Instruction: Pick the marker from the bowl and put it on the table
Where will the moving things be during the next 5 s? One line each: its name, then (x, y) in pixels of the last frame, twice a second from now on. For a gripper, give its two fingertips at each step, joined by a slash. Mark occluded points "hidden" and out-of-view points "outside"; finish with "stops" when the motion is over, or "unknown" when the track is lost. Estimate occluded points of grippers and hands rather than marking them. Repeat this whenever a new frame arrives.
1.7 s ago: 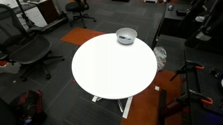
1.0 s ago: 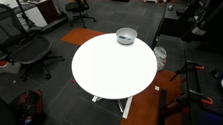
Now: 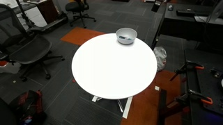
gripper: (156, 3)/(154, 10) (146, 6)/(142, 13) (142, 13)/(137, 20) (141, 17)/(136, 24) (139, 19)/(135, 26) (136, 26)/(131, 33) (134, 25)/(129, 31) (132, 27)/(127, 33) (130, 30)/(125, 36) (128, 33)/(123, 38) (126, 35)/(122, 39)

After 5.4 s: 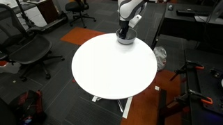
teal marker: (125, 38) (125, 35) (125, 32) (125, 33) (125, 40) (124, 48) (122, 58) (121, 66) (119, 72) (118, 73) (118, 74)
gripper: (125, 37)/(123, 40) (125, 38)/(124, 39) (123, 33)/(122, 34) (123, 29)/(122, 30) (123, 35)/(121, 36) (120, 46)/(119, 47) (118, 57)/(117, 59) (116, 66)/(115, 68) (117, 64)/(114, 70) (117, 61)/(112, 71) (115, 56)/(110, 65)

